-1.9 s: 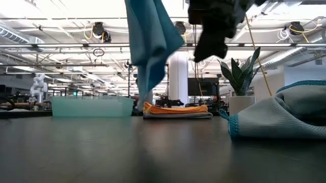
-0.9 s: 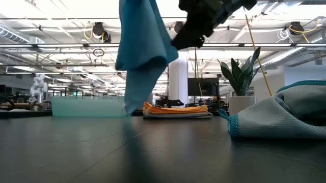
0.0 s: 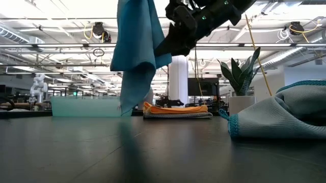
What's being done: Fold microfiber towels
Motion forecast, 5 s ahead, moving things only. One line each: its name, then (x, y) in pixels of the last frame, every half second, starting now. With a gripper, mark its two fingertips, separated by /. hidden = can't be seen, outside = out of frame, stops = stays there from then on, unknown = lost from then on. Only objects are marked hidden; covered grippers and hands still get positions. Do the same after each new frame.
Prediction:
blue microfiber towel: (139, 48) (139, 52) (142, 60) (153, 68) (154, 68) (154, 69) (153, 73) (153, 79) (152, 84) (154, 102) (154, 114)
robot's left gripper: outside outside (120, 7)/(120, 7) (129, 27)/(129, 27) (113, 33)/(113, 33) (122, 23)/(122, 23) (124, 35)/(123, 35) (117, 45)/(117, 45) (76, 65)/(76, 64) (69, 50)/(68, 47) (76, 65)/(68, 42)
robot's right gripper: (154, 55)/(156, 58) (190, 47)/(190, 47) (208, 33)/(208, 33) (219, 38)/(219, 38) (228, 28)/(228, 28) (227, 34)/(227, 34) (222, 36)/(222, 36) (231, 41)/(231, 41) (255, 58)/(255, 58) (276, 81)/(276, 81) (265, 62)/(265, 62)

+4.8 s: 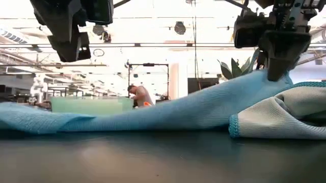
blue microfiber towel: (155, 113) (153, 116) (150, 118) stops
pale gray towel with teal trim: (288, 113) (288, 113) (288, 113) (288, 113) (288, 113) (288, 113) (292, 114) (312, 117) (319, 113) (316, 109) (316, 109)
robot's left gripper: (70, 61)/(63, 44) (97, 92)/(99, 87) (88, 105)/(91, 102) (73, 109)/(76, 112) (70, 120)/(71, 127) (82, 104)/(86, 110) (94, 82)/(100, 84) (96, 82)/(101, 84) (94, 84)/(99, 84) (67, 79)/(75, 75) (14, 83)/(32, 74)
robot's right gripper: (272, 80)/(272, 80) (276, 70)/(276, 70) (274, 60)/(272, 70) (235, 37)/(234, 50) (230, 39)/(229, 52) (258, 38)/(257, 50) (314, 81)/(314, 82) outside (314, 54)/(314, 54) (225, 23)/(225, 23) (226, 19)/(226, 19)

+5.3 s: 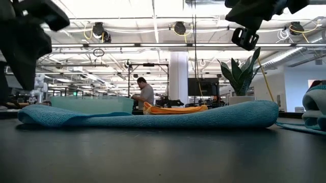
blue microfiber towel: (150, 118) (151, 118) (151, 118) (159, 118) (122, 106) (127, 129) (127, 130) (127, 130) (127, 130) (129, 130) (138, 128)
robot's left gripper: (5, 102)/(28, 92) (34, 112)/(53, 103) (32, 116)/(52, 107) (55, 107)/(56, 106) (14, 41)/(14, 40) outside outside (58, 105)/(69, 101) (71, 78)/(81, 73) (76, 69)/(86, 64) (75, 70)/(85, 65)
robot's right gripper: (227, 18)/(227, 18) (227, 18)/(227, 18) (227, 18)/(227, 18) (227, 18)/(227, 18) (226, 18)/(226, 18) (227, 18)/(227, 18) (219, 39)/(219, 39) (170, 93)/(170, 93) (166, 108)/(166, 108) (173, 116)/(173, 116) (195, 130)/(195, 130)

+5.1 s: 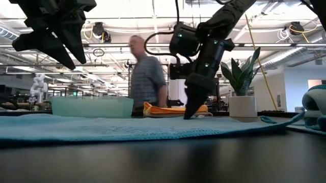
blue microfiber towel: (140, 127) (166, 125) (166, 125) (166, 125) (164, 125) stops
pale gray towel with teal trim: (316, 109) (316, 109) (316, 109) (316, 109) (316, 109) (316, 109) (317, 110) (320, 112) (320, 115) (317, 115) (315, 115)
robot's left gripper: (75, 70)/(85, 65) (72, 72)/(82, 67) (90, 80)/(98, 78) (101, 107)/(104, 108) (89, 116)/(89, 116) (87, 114)/(87, 114) (95, 97)/(96, 97) (100, 93)/(100, 93) (101, 93)/(101, 93) (105, 92)/(106, 92) (104, 93)/(105, 93)
robot's right gripper: (204, 132)/(204, 132) (224, 112)/(224, 112) (212, 99)/(212, 99) (191, 25)/(191, 25) (194, 18)/(194, 18) (198, 29)/(198, 29) (284, 60)/(284, 60) outside outside (260, 86)/(262, 89) (230, 96)/(235, 103)

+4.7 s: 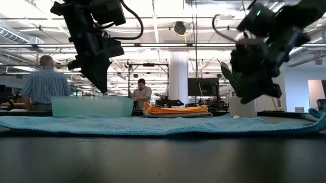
robot's left gripper: (105, 93)/(106, 92) (101, 96)/(102, 96) (78, 107)/(86, 107) (79, 114)/(88, 112) (80, 113)/(89, 112) (83, 113)/(91, 112) (81, 120)/(90, 118) (84, 121)/(94, 119) (87, 121)/(95, 119) (94, 119)/(94, 119) (99, 114)/(99, 114)
robot's right gripper: (239, 96)/(242, 102) (229, 97)/(234, 103) (227, 95)/(231, 102) (220, 106)/(224, 113) (221, 100)/(226, 108) (228, 112)/(233, 117) (224, 113)/(229, 119) (223, 113)/(228, 119) (223, 113)/(227, 118) (223, 114)/(223, 115) (223, 111)/(223, 111)

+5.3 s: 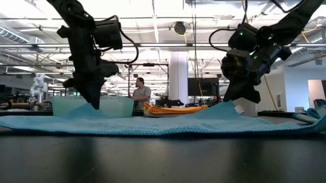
blue microfiber towel: (161, 123) (159, 117) (156, 109) (156, 103) (155, 102) (155, 103) (159, 114) (159, 124) stops
robot's left gripper: (97, 109)/(97, 109) (91, 97)/(91, 97) (83, 81)/(83, 81) (65, 73)/(65, 73) (41, 57)/(41, 57) (8, 73)/(8, 73) (1, 77)/(1, 74) (44, 79)/(49, 74) (57, 79)/(59, 74) outside (32, 83)/(32, 82)
robot's right gripper: (225, 101)/(225, 101) (231, 91)/(231, 91) (234, 70)/(234, 70) (254, 58)/(254, 58) (272, 57)/(272, 57) (284, 71)/(284, 71) (309, 83)/(308, 86) (274, 60)/(273, 75) (237, 65)/(237, 73) (235, 70)/(235, 70) (235, 72)/(235, 72)

